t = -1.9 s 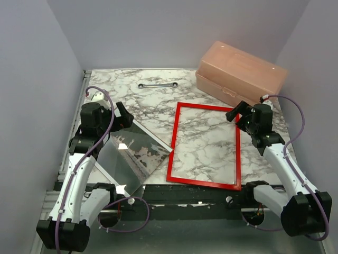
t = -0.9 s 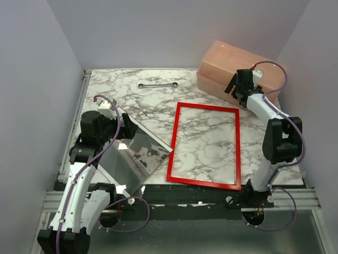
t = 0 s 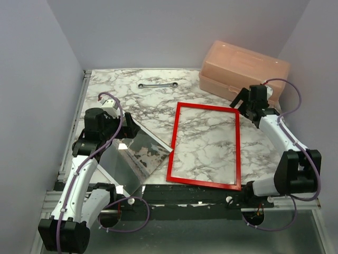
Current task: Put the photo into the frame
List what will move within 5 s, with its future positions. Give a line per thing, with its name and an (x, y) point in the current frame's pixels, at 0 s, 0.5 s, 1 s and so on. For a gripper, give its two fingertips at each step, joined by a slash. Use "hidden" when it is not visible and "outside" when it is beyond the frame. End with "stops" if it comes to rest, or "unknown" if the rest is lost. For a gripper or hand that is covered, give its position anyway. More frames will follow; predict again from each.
red wooden picture frame: (205, 144) (205, 144) (205, 144) (205, 144) (205, 144) (210, 141) (213, 136) (208, 133) (204, 135) (200, 134) (195, 130)
robot's left gripper: (122, 126)/(139, 127) (124, 126)/(141, 127) (124, 126)/(141, 128) (124, 126)/(141, 128) (124, 126)/(141, 128) (124, 126)/(141, 128) (124, 126)/(141, 128) (143, 135)/(155, 137) (161, 145)/(169, 146) (170, 150)/(174, 151) (169, 147)/(171, 147)
robot's right gripper: (234, 104)/(249, 114) (215, 120)/(230, 128) (179, 132)/(194, 136) (169, 133)/(181, 137) (172, 133)/(175, 135) (177, 133)/(179, 134) (180, 124)/(183, 125) (175, 122)/(178, 123) (172, 122)/(174, 123) (172, 122)/(174, 123) (172, 117)/(178, 120)

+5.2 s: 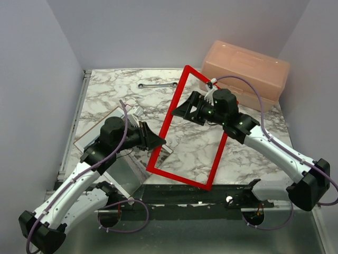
red wooden picture frame: (193, 129) (180, 129) (168, 129) (160, 128) (170, 126) (179, 126) (184, 127) (192, 130) (194, 133) (192, 135) (192, 136)
robot's left gripper: (163, 139)/(165, 140) (144, 129)/(147, 129) (131, 126)/(135, 126) (146, 123)/(150, 124) (158, 123)/(163, 124) (167, 126)/(178, 129) (173, 129)/(188, 135) (183, 130)/(200, 138) (183, 133)/(200, 143) (164, 140)/(179, 142) (162, 158)/(174, 158)
robot's right gripper: (173, 111)/(185, 116) (177, 108)/(190, 114) (177, 109)/(190, 114) (178, 108)/(191, 114) (183, 107)/(195, 113) (185, 109)/(197, 116) (191, 105)/(204, 113) (191, 108)/(205, 116) (201, 112)/(206, 114) (210, 117)/(214, 118) (212, 117)/(216, 119)

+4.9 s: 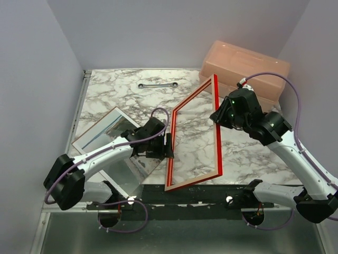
red wooden picture frame: (192, 135) (191, 136) (192, 137) (196, 139) (201, 143) (202, 146) (203, 139) (203, 138) (206, 139) stops
landscape photo: (121, 149) (116, 149) stops
robot's left gripper: (161, 157)/(174, 157) (164, 159)/(174, 158) (163, 159)/(171, 158) (166, 158)/(167, 158) (167, 157)/(168, 157) (167, 157)/(169, 157) (168, 150)/(170, 150) (169, 149)/(170, 149) (172, 150)/(174, 149) (172, 146)/(185, 145) (156, 134)/(168, 129)
robot's right gripper: (212, 117)/(217, 118) (212, 118)/(217, 119) (213, 119)/(218, 120) (210, 129)/(226, 131) (216, 130)/(236, 133) (216, 126)/(238, 129) (209, 127)/(230, 130) (208, 128)/(228, 131) (207, 129)/(227, 132) (206, 130)/(226, 133) (194, 132)/(212, 134)

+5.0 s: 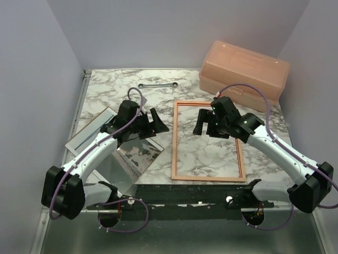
clear glazing sheet: (121, 155) (121, 155) (121, 155) (121, 155) (121, 154) (121, 153) (124, 150) (127, 145) (136, 140) (152, 140) (154, 141)
robot's left gripper: (157, 134)/(169, 129) (125, 144)/(138, 137) (116, 150)/(129, 143) (120, 154)/(133, 148) (122, 134)/(135, 129) (134, 130)/(144, 127) (135, 130)/(145, 127) (136, 132)/(146, 129) (137, 133)/(147, 130) (139, 137)/(149, 132) (136, 145)/(147, 139)
robot's right gripper: (195, 132)/(213, 134) (173, 140)/(189, 142) (148, 139)/(161, 142) (140, 169)/(150, 170) (132, 184)/(141, 186) (132, 186)/(138, 188) (133, 185)/(135, 185) (140, 178)/(140, 178) (155, 158)/(156, 158) (182, 160)/(185, 161) (189, 156)/(205, 158)

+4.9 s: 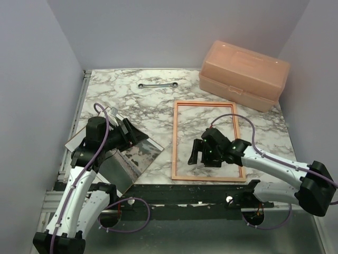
clear glazing sheet: (154, 141) (154, 141) (154, 141) (154, 141) (156, 148) (156, 151) (156, 151) (156, 151) (156, 151) (160, 151) (163, 153)
robot's left gripper: (137, 141)/(148, 135) (133, 159)/(144, 150) (133, 164)/(144, 155) (135, 160)/(145, 151) (136, 156)/(146, 148) (139, 146)/(149, 139) (127, 149)/(140, 143) (119, 158)/(132, 150) (121, 159)/(135, 151) (124, 157)/(137, 149) (126, 156)/(139, 149)
robot's right gripper: (189, 161)/(205, 164) (178, 129)/(194, 130) (181, 112)/(195, 114) (177, 120)/(190, 123) (183, 136)/(195, 139) (182, 161)/(195, 162) (185, 148)/(200, 149) (178, 142)/(189, 144) (177, 145)/(179, 145) (184, 146)/(185, 146) (189, 151)/(199, 156)

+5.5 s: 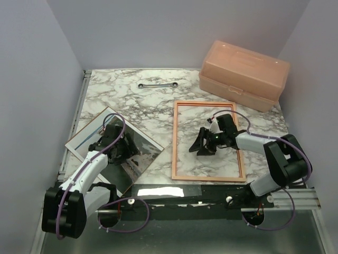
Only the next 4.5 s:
red wooden picture frame: (207, 139) (207, 139) (207, 139) (207, 139) (207, 139) (207, 139) (206, 140) (203, 140) (195, 142) (190, 144)
clear glazing sheet: (167, 156) (166, 155) (166, 150) (196, 118) (221, 94) (233, 87) (233, 87) (227, 92) (212, 106) (200, 116)
robot's left gripper: (127, 159)/(139, 152) (128, 159)/(140, 152) (128, 159)/(140, 152) (136, 154)/(149, 149) (158, 153)/(171, 150) (167, 153)/(179, 152) (171, 153)/(175, 153) (169, 152)/(171, 152) (160, 151)/(162, 151) (152, 156)/(158, 156)
robot's right gripper: (190, 150)/(197, 153) (187, 151)/(188, 152) (189, 145)/(189, 145) (205, 109)/(205, 109) (225, 100)/(225, 101) (234, 97)/(235, 98) (234, 97)/(234, 97) (230, 103)/(230, 103) (221, 111)/(221, 111) (214, 116)/(214, 116)

